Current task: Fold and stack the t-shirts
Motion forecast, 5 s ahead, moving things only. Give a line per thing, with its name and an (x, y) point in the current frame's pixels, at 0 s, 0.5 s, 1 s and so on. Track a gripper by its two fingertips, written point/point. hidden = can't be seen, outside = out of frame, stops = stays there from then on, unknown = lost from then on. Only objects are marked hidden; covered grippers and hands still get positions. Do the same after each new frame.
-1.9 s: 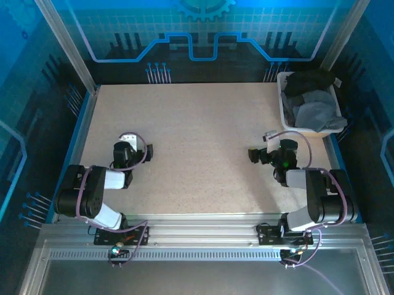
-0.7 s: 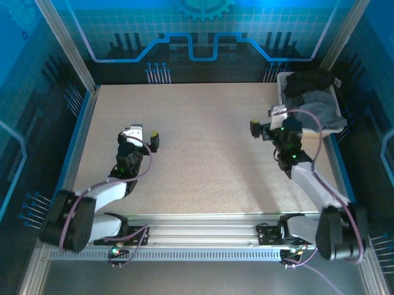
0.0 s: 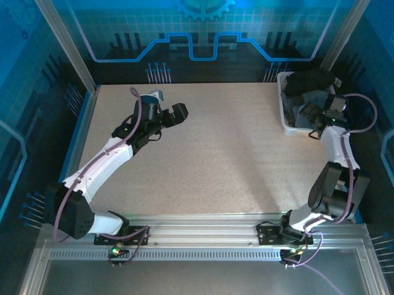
blue-grey t-shirt: (317, 112) (317, 112) (316, 110) (305, 103) (270, 118) (230, 140) (198, 157) (201, 158) stops
left gripper: (183, 111)/(185, 114) (190, 114)/(191, 117) (191, 115)/(192, 118) (190, 116)/(192, 119) (186, 122)/(187, 125) (180, 130)/(182, 133) (178, 138)/(178, 142) (192, 147)/(179, 156) (193, 142)/(183, 150) (153, 164)/(146, 174) (140, 164)/(134, 174)
right gripper: (301, 112)/(310, 120) (308, 115)/(314, 121) (311, 112)/(314, 116) (291, 95)/(293, 97) (272, 101)/(274, 103) (255, 114)/(257, 117) (240, 128)/(244, 131) (237, 142)/(251, 148) (211, 149)/(223, 152) (167, 188)/(176, 194) (156, 186)/(166, 192)

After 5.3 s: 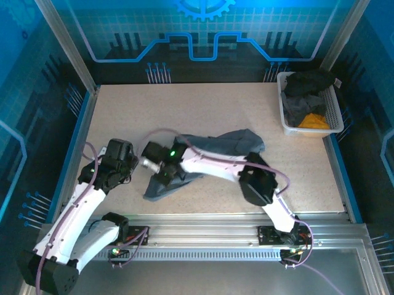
blue-grey t-shirt: (201, 159) (201, 159) (201, 159) (204, 154) (211, 150) (219, 149) (215, 133) (212, 117) (212, 108) (199, 111) (200, 112)
left gripper: (137, 160)/(133, 169) (143, 157)/(138, 166) (134, 163)/(129, 172) (133, 165)/(128, 173) (155, 160)/(146, 171) (190, 154)/(174, 168) (180, 128)/(172, 137) (170, 102)/(169, 105) (155, 81)/(156, 84) (138, 75)/(140, 78) (139, 60)/(141, 64)
right gripper: (156, 177)/(166, 184) (158, 155)/(168, 163) (149, 185)/(157, 190) (156, 162)/(160, 165) (195, 136)/(197, 139) (252, 117)/(254, 120) (254, 102)/(255, 105) (256, 87)/(256, 90) (262, 67)/(260, 72) (275, 74)/(272, 79) (270, 74)/(269, 78)

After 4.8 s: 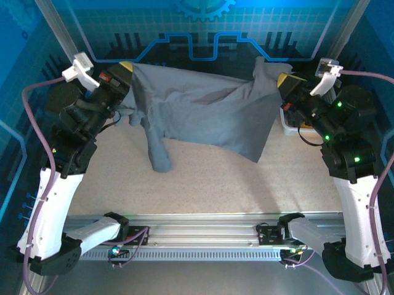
blue-grey t-shirt: (203, 109) (196, 116) (190, 136) (190, 136) (191, 133) (191, 133) (191, 133) (192, 128) (188, 116) (178, 110) (182, 112)
left gripper: (129, 65)/(132, 68) (155, 53)/(155, 57) (160, 102)/(152, 114) (142, 144)/(132, 160) (144, 147)/(131, 165) (142, 158)/(129, 176) (142, 163)/(134, 170) (141, 147)/(139, 150) (130, 103)/(129, 106) (104, 59)/(106, 61) (102, 29)/(104, 33)
right gripper: (281, 76)/(279, 81) (254, 71)/(255, 74) (236, 114)/(249, 122) (220, 162)/(233, 163) (236, 140)/(249, 146) (238, 153)/(257, 160) (241, 171)/(261, 180) (241, 156)/(248, 159) (242, 103)/(244, 106) (259, 65)/(257, 70) (259, 46)/(257, 51)

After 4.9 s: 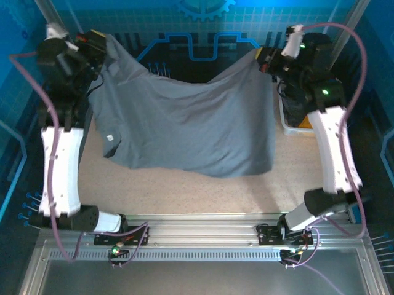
blue-grey t-shirt: (183, 120) (178, 77) (195, 98) (208, 121) (211, 127) (211, 127) (211, 127) (208, 128) (201, 128) (198, 128) (195, 132)
left gripper: (103, 34)/(105, 37) (100, 12)/(102, 15) (137, 95)/(139, 98) (153, 137)/(150, 148) (155, 132)/(150, 146) (149, 132)/(143, 146) (152, 135)/(147, 146) (151, 136)/(146, 142) (145, 132)/(139, 142) (151, 143)/(142, 154) (148, 157)/(141, 169)
right gripper: (259, 51)/(257, 56) (259, 25)/(257, 30) (267, 94)/(267, 98) (261, 135)/(271, 141) (249, 138)/(264, 145) (243, 141)/(257, 144) (242, 141)/(256, 144) (241, 141)/(256, 144) (240, 141)/(255, 143) (241, 144)/(256, 145) (240, 149)/(255, 150)

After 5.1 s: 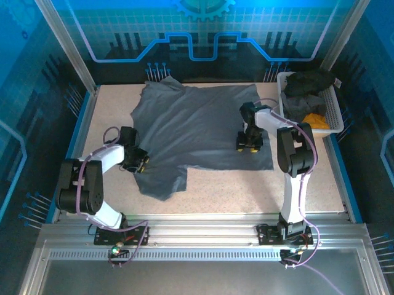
blue-grey t-shirt: (195, 133) (193, 135) (193, 135) (193, 135) (193, 136) (194, 133) (196, 124) (196, 120) stops
left gripper: (147, 160)/(140, 171) (147, 167)/(137, 184) (151, 191)/(142, 206) (151, 193)/(145, 203) (148, 193)/(146, 198) (148, 173)/(145, 177) (148, 136)/(146, 140) (147, 119)/(145, 122) (147, 115)/(145, 118) (148, 111)/(144, 117) (147, 117)/(138, 130)
right gripper: (239, 150)/(254, 151) (243, 149)/(260, 152) (267, 162)/(283, 172) (267, 167)/(279, 176) (270, 171)/(273, 175) (269, 162)/(273, 165) (267, 141)/(271, 144) (266, 132)/(270, 135) (265, 130)/(269, 133) (262, 126)/(269, 130) (257, 127)/(271, 134)

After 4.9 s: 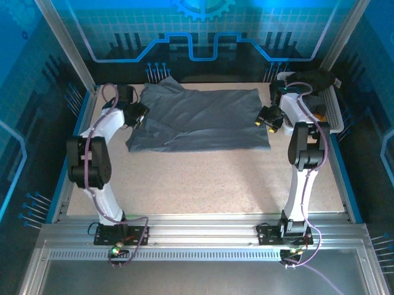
blue-grey t-shirt: (196, 118) (196, 118) (195, 120) (195, 122) (194, 126) (192, 133) (191, 140) stops
left gripper: (147, 112)/(137, 126) (146, 138)/(140, 148) (147, 141)/(141, 152) (149, 145)/(142, 156) (149, 149)/(142, 160) (147, 152)/(138, 164) (146, 155)/(134, 169) (153, 158)/(144, 173) (157, 158)/(148, 172) (161, 160)/(155, 171) (167, 151)/(161, 159)
right gripper: (257, 124)/(272, 131) (258, 141)/(267, 144) (257, 143)/(267, 146) (256, 145)/(268, 148) (254, 148)/(267, 150) (248, 151)/(261, 153) (242, 154)/(256, 157) (230, 149)/(244, 151) stops

